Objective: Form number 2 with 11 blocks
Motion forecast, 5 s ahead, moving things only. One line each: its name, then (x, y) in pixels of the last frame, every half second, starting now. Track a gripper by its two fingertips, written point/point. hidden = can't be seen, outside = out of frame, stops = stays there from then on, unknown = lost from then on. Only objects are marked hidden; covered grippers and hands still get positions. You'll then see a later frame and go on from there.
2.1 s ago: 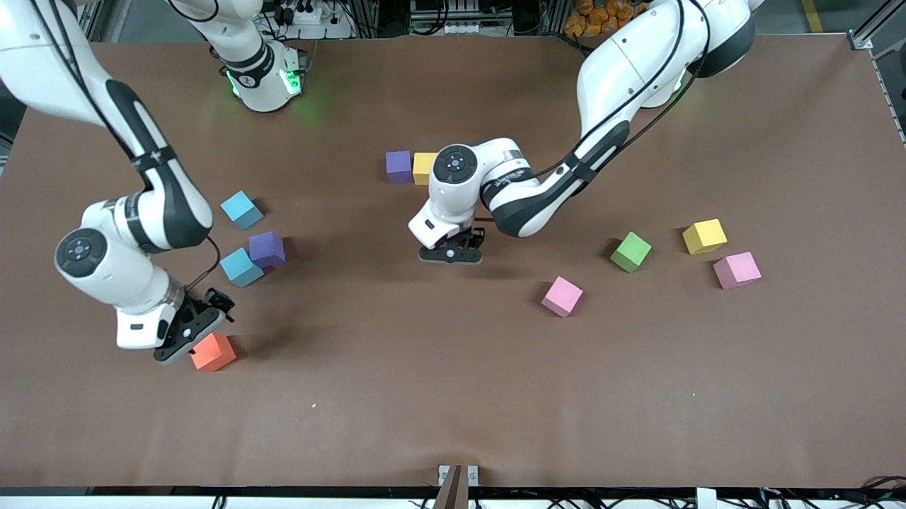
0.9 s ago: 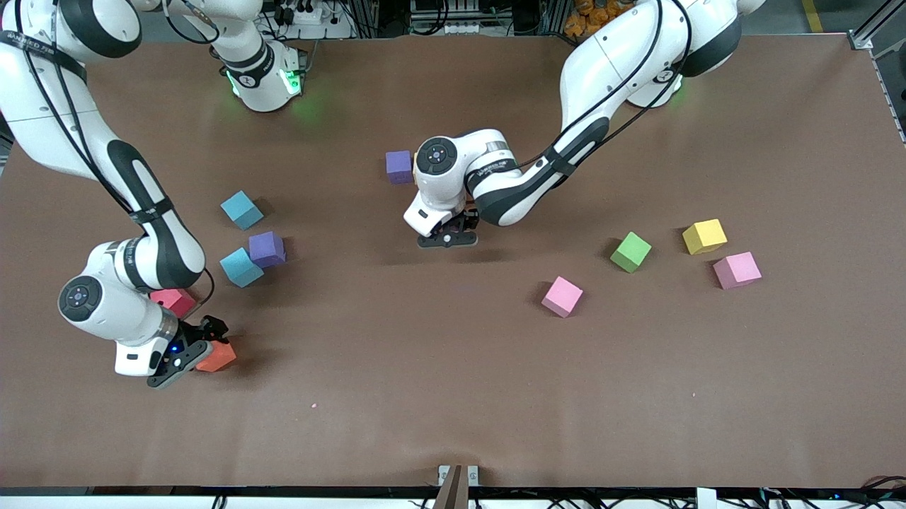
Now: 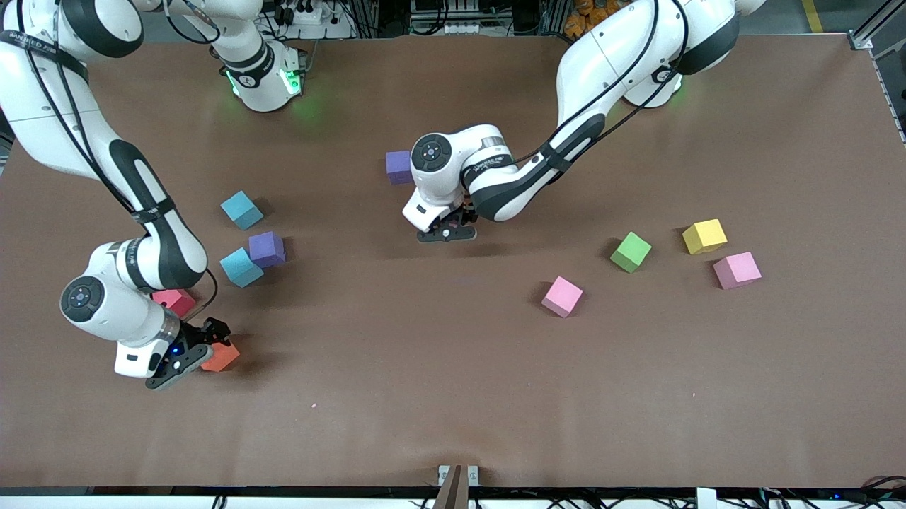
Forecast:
orange block: (218, 353) (218, 354) (219, 354) (261, 339) (340, 304) (382, 274) (413, 250) (413, 246) (413, 243) (416, 236) (421, 225)
robot's left gripper: (440, 226)/(461, 224) (439, 217)/(468, 215) (443, 235)/(478, 229) (477, 268)/(514, 256) (543, 308)/(574, 284) (552, 319)/(576, 290) (554, 318)/(576, 288) (558, 321)/(578, 289) (554, 315)/(572, 283) (550, 311)/(567, 283) (552, 311)/(564, 291)
robot's right gripper: (192, 367)/(226, 344) (198, 366)/(229, 345) (206, 364)/(228, 349) (238, 349)/(261, 336) (354, 303)/(378, 296) (397, 274)/(420, 268) (390, 252)/(410, 241) (406, 262)/(415, 242) (411, 255)/(415, 235) (418, 243)/(420, 223) (423, 235)/(424, 215)

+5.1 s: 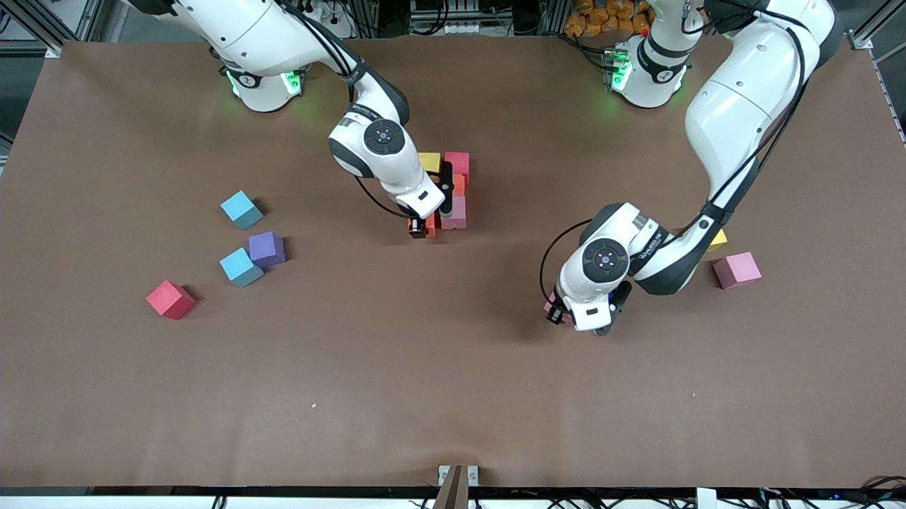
pink block: (565, 304) (568, 312) (567, 314) (564, 312) (556, 310) (518, 293) (464, 258) (420, 227) (394, 214) (386, 216) (387, 217)
robot's left gripper: (553, 312)/(564, 292) (557, 319)/(567, 298) (558, 321)/(567, 301) (558, 321)/(567, 301) (548, 317)/(555, 296) (513, 305)/(518, 283) (452, 264)/(457, 243) (414, 236)/(417, 216) (387, 222)/(390, 202) (378, 228)/(381, 208) (380, 228)/(383, 209)
robot's right gripper: (424, 233)/(425, 214) (425, 231)/(426, 211) (431, 225)/(431, 206) (430, 229)/(430, 203) (418, 237)/(421, 204) (360, 258)/(372, 223) (268, 291)/(293, 257) (220, 299)/(246, 265) (195, 294)/(217, 259) (225, 284)/(235, 248) (252, 271)/(257, 235)

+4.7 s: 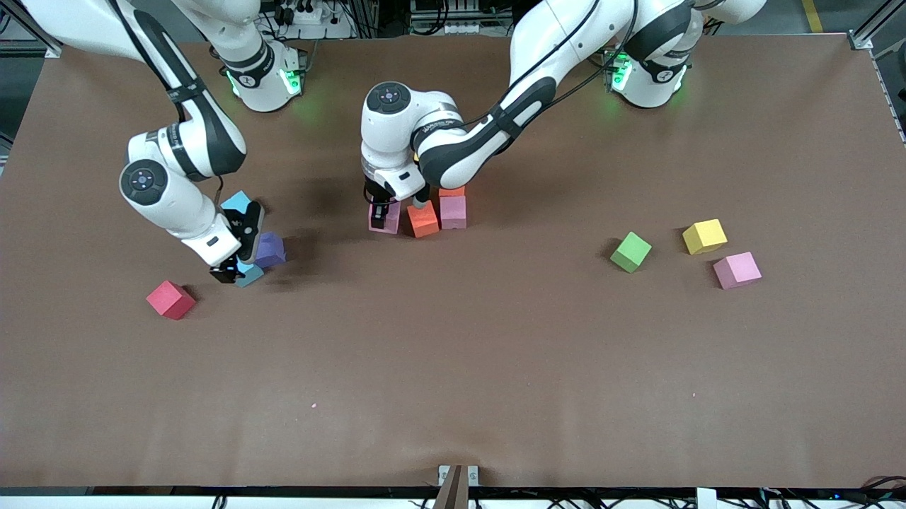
purple block: (266, 249) (266, 249) (266, 249) (266, 249) (268, 249) (268, 250) (266, 251) (257, 262) (285, 260) (326, 248) (365, 247)
robot's left gripper: (378, 226)/(381, 207) (383, 229)/(386, 211) (387, 230)/(390, 212) (389, 226)/(392, 208) (391, 225)/(394, 206) (394, 224)/(396, 205) (404, 231)/(407, 200) (398, 221)/(402, 188) (445, 255)/(444, 218) (518, 290)/(513, 250) (616, 297)/(604, 256)
robot's right gripper: (240, 276)/(247, 240) (257, 267)/(259, 232) (262, 264)/(263, 230) (265, 259)/(265, 226) (269, 262)/(268, 229) (264, 265)/(264, 232) (267, 261)/(267, 240) (252, 272)/(255, 251) (276, 273)/(288, 252) (314, 254)/(336, 240) (352, 248)/(377, 243)

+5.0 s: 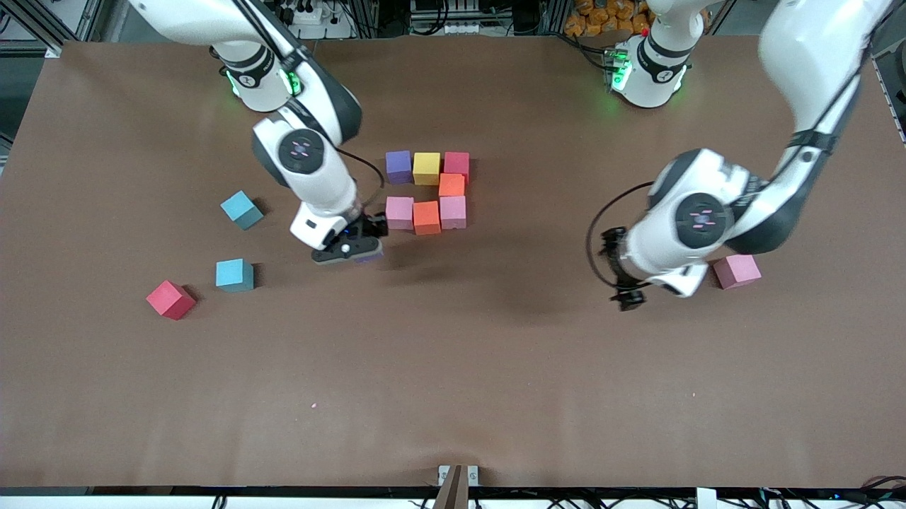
purple block: (365, 247) (383, 250) (393, 244) (396, 240) stops
robot's left gripper: (614, 297)/(602, 256) (646, 286)/(636, 247) (649, 292)/(652, 251) (655, 298)/(671, 261) (672, 297)/(698, 265) (694, 286)/(728, 260) (711, 281)/(749, 260) (740, 277)/(779, 259) (751, 280)/(787, 261) (740, 273)/(773, 255) (735, 265)/(767, 250)
robot's right gripper: (351, 247)/(376, 242) (377, 255)/(400, 253) (388, 243)/(411, 243) (387, 241)/(410, 242) (386, 240)/(410, 240) (375, 241)/(411, 243) (317, 254)/(358, 254) (253, 278)/(295, 268) (213, 289)/(253, 281) (201, 289)/(239, 283) (209, 284)/(246, 277)

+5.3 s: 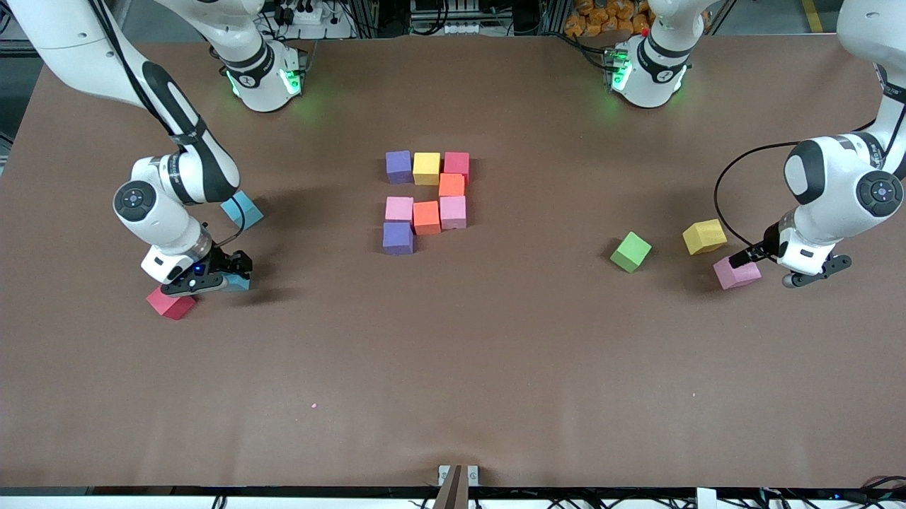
light blue block: (231, 276) (262, 282) (296, 287) (347, 281) (395, 275) (396, 270) stops
pink block: (736, 270) (738, 271) (739, 271) (739, 271) (739, 271) (739, 273) (728, 281) (692, 293) (640, 293) (587, 293) (545, 290)
robot's left gripper: (734, 265)/(767, 251) (737, 269)/(770, 255) (732, 275)/(764, 261) (728, 277)/(759, 264) (727, 279)/(759, 265) (729, 279)/(749, 270) (726, 291)/(745, 279) (687, 304)/(702, 288) (633, 310)/(645, 290) (582, 306)/(588, 284) (537, 305)/(539, 282)
robot's right gripper: (212, 283)/(245, 277) (220, 283)/(244, 279) (280, 292)/(306, 286) (354, 298)/(378, 295) (388, 282)/(411, 280) (386, 276)/(409, 273) (386, 272)/(409, 271) (386, 272)/(409, 270) (382, 271)/(411, 269) (361, 269)/(401, 268) (281, 272)/(328, 271)

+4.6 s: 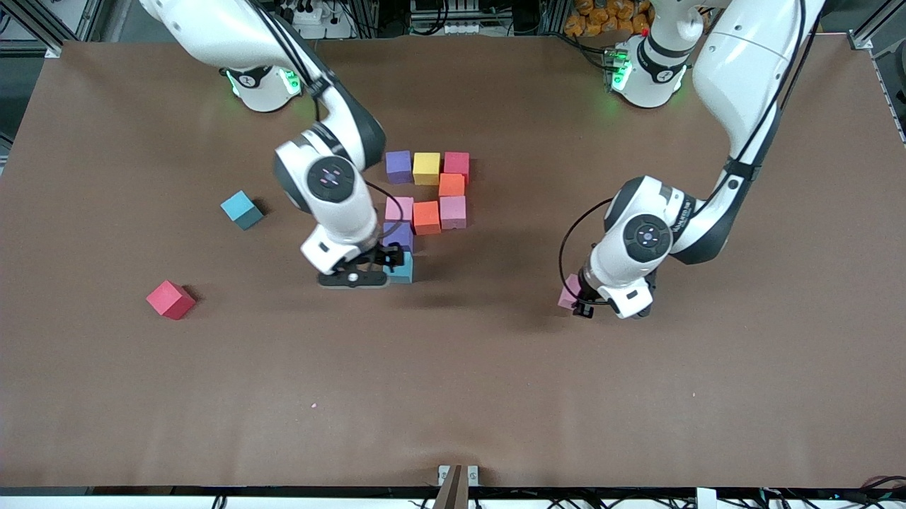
pink block: (576, 293) (537, 289) (497, 285) (461, 281) (449, 278) (437, 275) (430, 273) stops
robot's left gripper: (575, 307)/(580, 284) (525, 303)/(527, 280) (492, 298)/(491, 274) (461, 292)/(460, 270) (445, 288)/(444, 266) (434, 283)/(433, 261) (431, 284)/(429, 262) (427, 282)/(426, 261) (425, 282)/(424, 262) (425, 291)/(423, 256) (448, 296)/(445, 259)
robot's right gripper: (349, 269)/(390, 269) (259, 271)/(308, 269) (170, 249)/(221, 240) (93, 217)/(149, 208) (49, 185)/(110, 178) (52, 182)/(112, 177) (55, 183)/(115, 178) (43, 191)/(101, 188) (33, 182)/(92, 180) (40, 178)/(99, 178) (56, 182)/(114, 180)

